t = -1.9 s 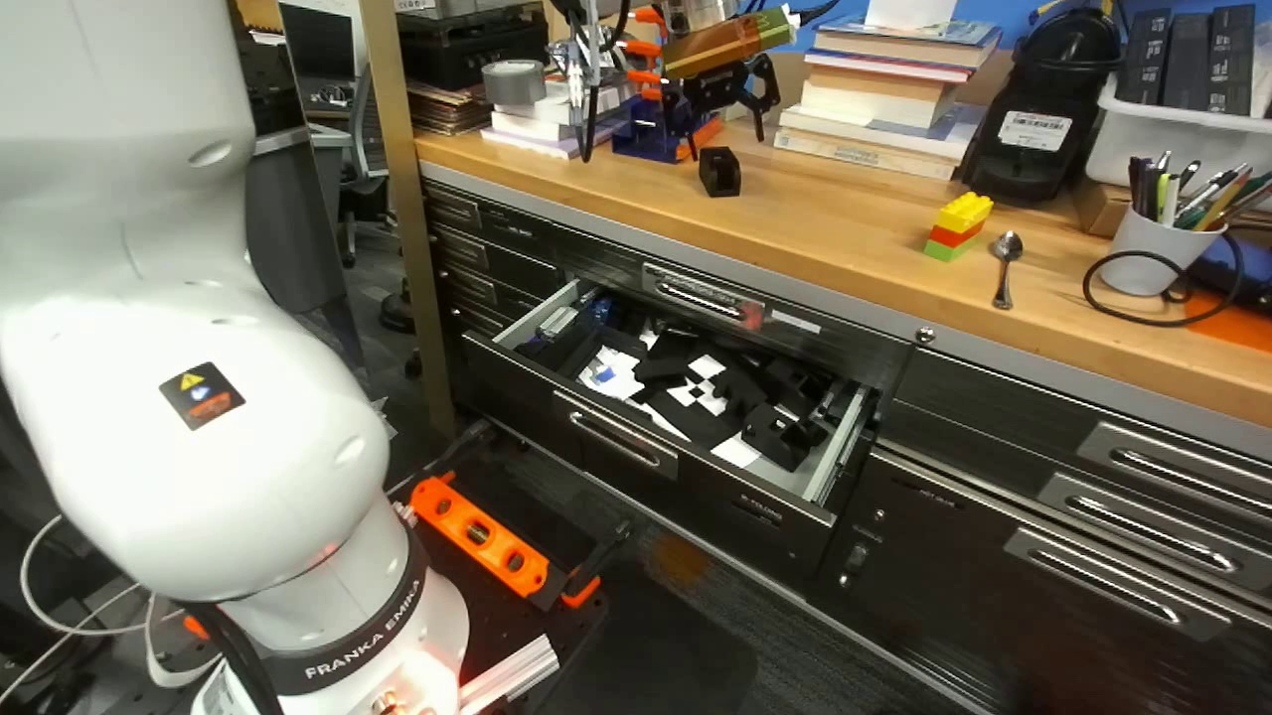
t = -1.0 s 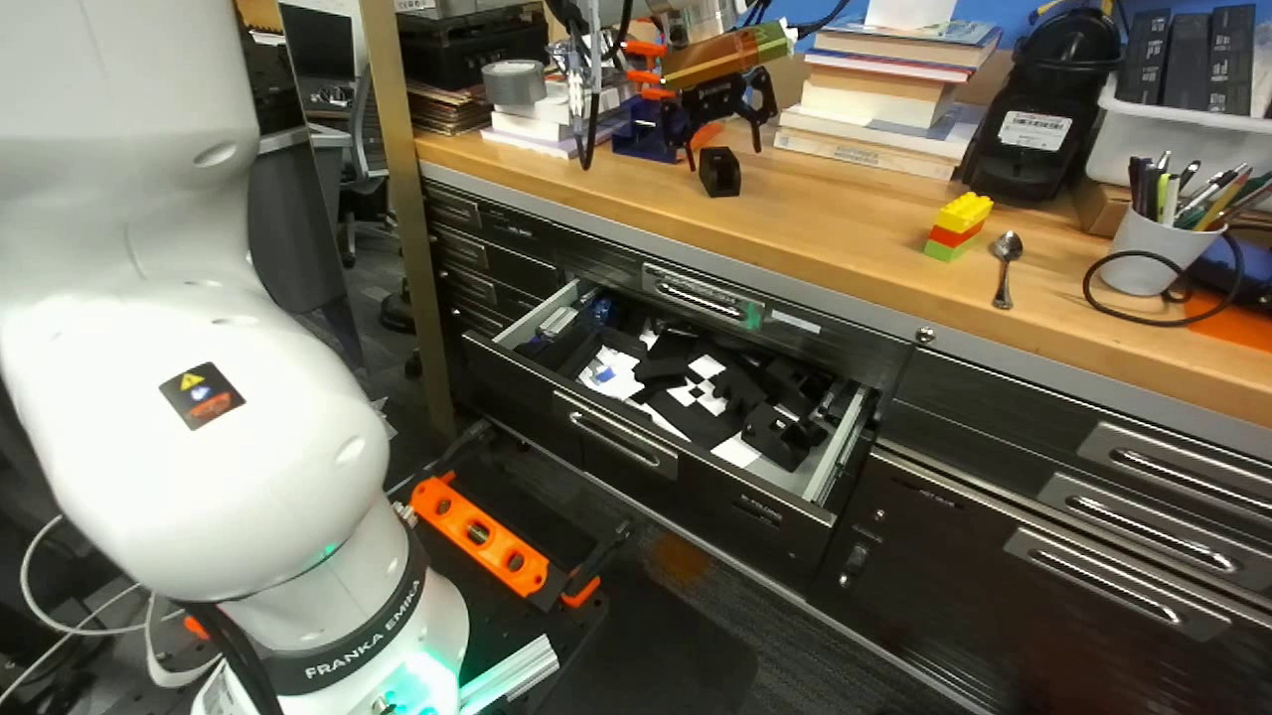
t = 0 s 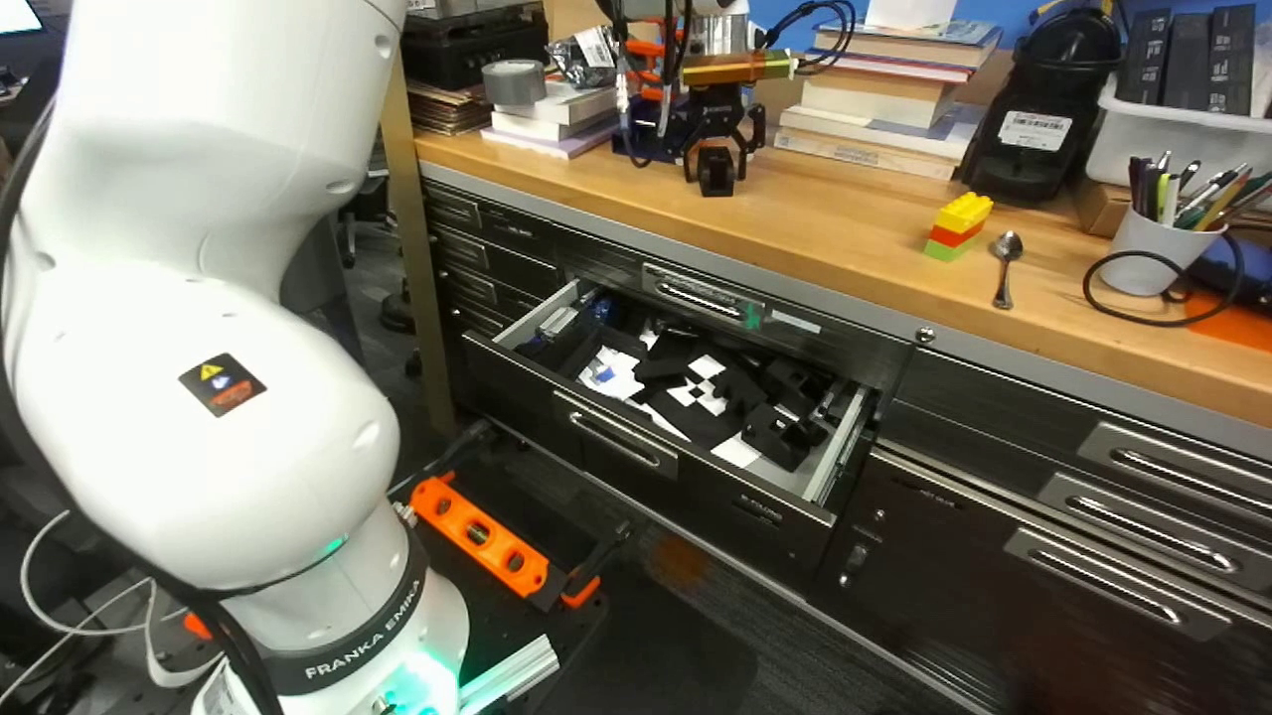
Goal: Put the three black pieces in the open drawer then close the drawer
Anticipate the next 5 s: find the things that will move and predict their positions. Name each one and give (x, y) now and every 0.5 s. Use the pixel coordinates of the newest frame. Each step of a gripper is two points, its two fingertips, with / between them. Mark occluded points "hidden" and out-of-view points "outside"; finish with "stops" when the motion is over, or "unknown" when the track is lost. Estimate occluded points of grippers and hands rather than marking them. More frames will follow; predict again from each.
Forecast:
small black plastic piece: (715, 171) (715, 173) (714, 178) (710, 189) (701, 213) (689, 254) (676, 299) (664, 344) (657, 373) (664, 386) (673, 396)
gripper: (742, 177)/(691, 183) (736, 175)/(702, 178) (733, 183)/(699, 182) (739, 195)/(704, 187) (740, 225)/(707, 210) (712, 264)/(684, 243) (690, 295)/(673, 267) (688, 329)/(686, 298) (677, 374)/(689, 346) (679, 394)/(697, 370) (680, 401)/(700, 378)

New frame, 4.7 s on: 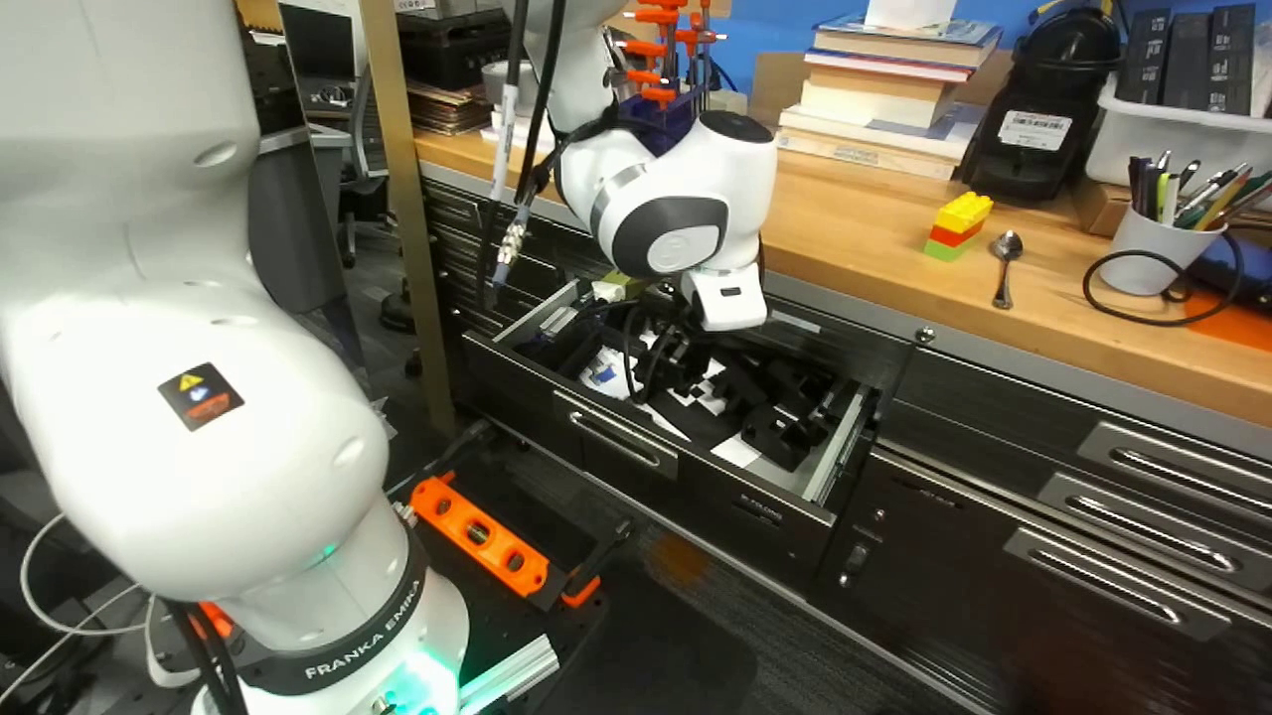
small black plastic piece: (668, 389) (675, 399) (682, 407) (683, 408) (683, 409) (684, 409) (684, 409) (689, 404) hidden hidden hidden
black metal drawer with silver handle: (674, 399) (674, 399) (674, 399) (674, 399) (674, 399) (674, 399) (674, 399) (678, 395) (689, 382) (703, 365) (706, 362)
gripper: (681, 394)/(699, 370) (679, 405)/(701, 384) (673, 408)/(704, 380) (669, 406)/(705, 371) (664, 426)/(706, 394) (634, 447)/(680, 424) (637, 457)/(677, 432) (656, 452)/(687, 421) (676, 435)/(703, 393) (694, 414)/(717, 366) (703, 392)/(724, 337)

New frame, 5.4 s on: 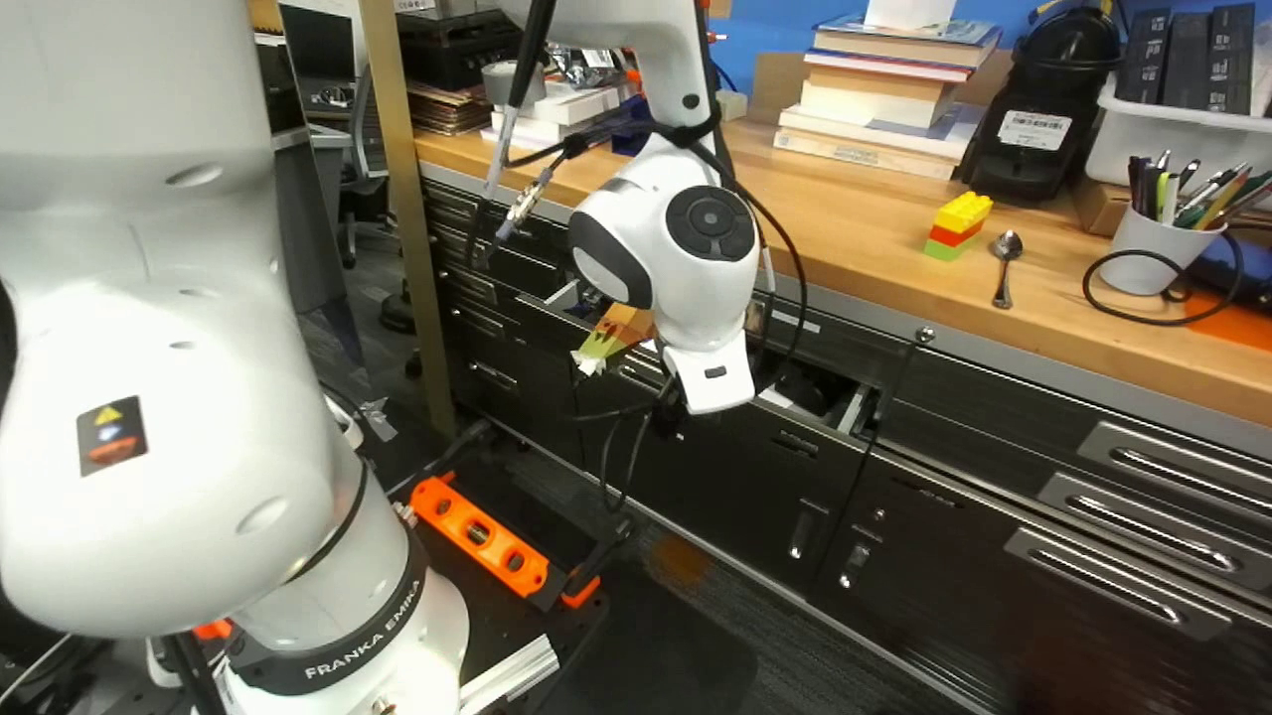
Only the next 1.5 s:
gripper: (670, 429)/(700, 377) (621, 484)/(656, 439) (633, 469)/(661, 430) (646, 430)/(666, 395)

